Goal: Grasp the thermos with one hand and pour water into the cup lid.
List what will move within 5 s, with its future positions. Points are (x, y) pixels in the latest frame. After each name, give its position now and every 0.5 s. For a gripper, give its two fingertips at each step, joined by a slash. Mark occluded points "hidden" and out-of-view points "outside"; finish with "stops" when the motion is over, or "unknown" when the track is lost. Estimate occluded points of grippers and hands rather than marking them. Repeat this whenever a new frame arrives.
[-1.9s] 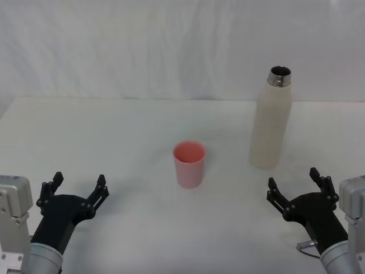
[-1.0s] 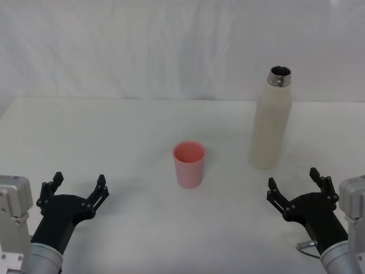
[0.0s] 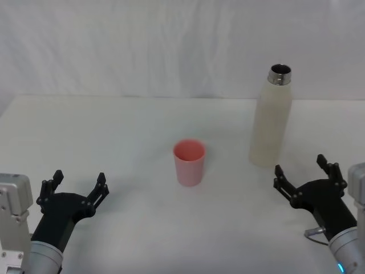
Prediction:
robot's right gripper: (281, 169)/(322, 161) (285, 167)/(324, 159) (282, 160)/(319, 151) (277, 156)/(312, 147) (277, 150)/(313, 141) (269, 144)/(303, 135) (265, 139)/(299, 131) (262, 135)/(295, 127) (260, 128)/(293, 120) (257, 123)/(289, 115) (257, 122)/(290, 113)

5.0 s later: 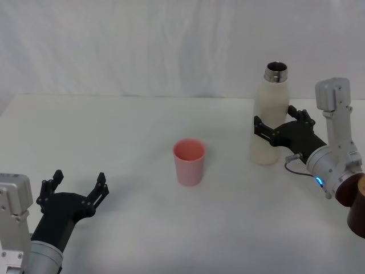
cream thermos bottle: (271, 115) (270, 116) (270, 117) (270, 116) (272, 115) (273, 114) (273, 115) (273, 114) (273, 108) (272, 102) (266, 113)
robot's right gripper: (257, 122)/(290, 113) (258, 122)/(290, 113) (256, 120)/(288, 111) (257, 120)/(290, 111) (257, 117)/(289, 108) (256, 117)/(288, 108) (257, 117)/(287, 109) (257, 117)/(287, 109) (255, 113)/(286, 104) (253, 108)/(285, 94) (246, 127)/(275, 104)

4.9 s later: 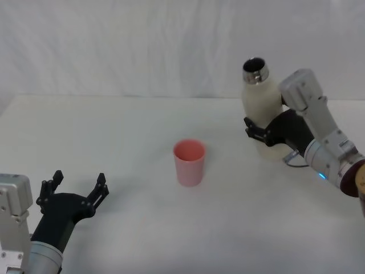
cream thermos bottle: (266, 110) (264, 125) (263, 134) (263, 138) (261, 139) (257, 140) (254, 139) (251, 135) (249, 134) (249, 132) (250, 130)
robot's right gripper: (247, 123)/(277, 102) (248, 137)/(274, 111) (247, 149)/(269, 118) (248, 155)/(265, 122) (246, 157)/(260, 124) (244, 157)/(254, 124) (244, 158)/(252, 125) (241, 154)/(247, 121) (241, 153)/(244, 120) (242, 152)/(244, 119) (244, 150)/(244, 118)

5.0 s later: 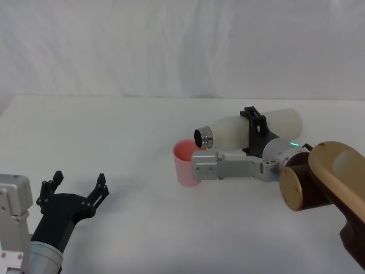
cream thermos bottle: (250, 130) (251, 128) (251, 127) (252, 126) (253, 126) (254, 126) (254, 126) (254, 122) (265, 115) (275, 110) (270, 118)
robot's right gripper: (244, 150)/(244, 118) (244, 149)/(242, 117) (245, 147)/(242, 115) (246, 146)/(243, 114) (247, 146)/(244, 113) (247, 146)/(244, 113) (247, 146)/(244, 113) (245, 141)/(249, 108) (255, 123)/(281, 96) (256, 119)/(288, 98) (253, 125)/(285, 109)

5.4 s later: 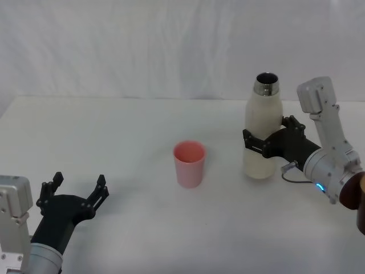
cream thermos bottle: (263, 127) (253, 129) (246, 130) (245, 132) (244, 133) (245, 134) stops
robot's right gripper: (246, 133)/(276, 120) (237, 134)/(267, 123) (230, 134)/(259, 123) (229, 137)/(258, 124) (228, 137)/(257, 125) (228, 138)/(257, 125) (228, 138)/(258, 125) (228, 138)/(258, 125) (229, 140)/(259, 126) (235, 142)/(266, 129) (244, 144)/(276, 131)

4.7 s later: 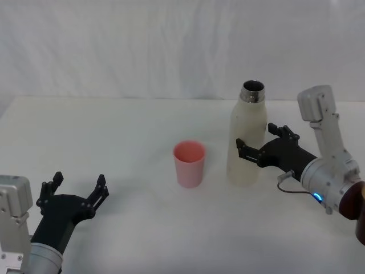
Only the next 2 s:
robot's right gripper: (239, 143)/(270, 130) (247, 147)/(279, 134) (255, 160)/(287, 146) (243, 184)/(275, 168) (235, 194)/(266, 177)

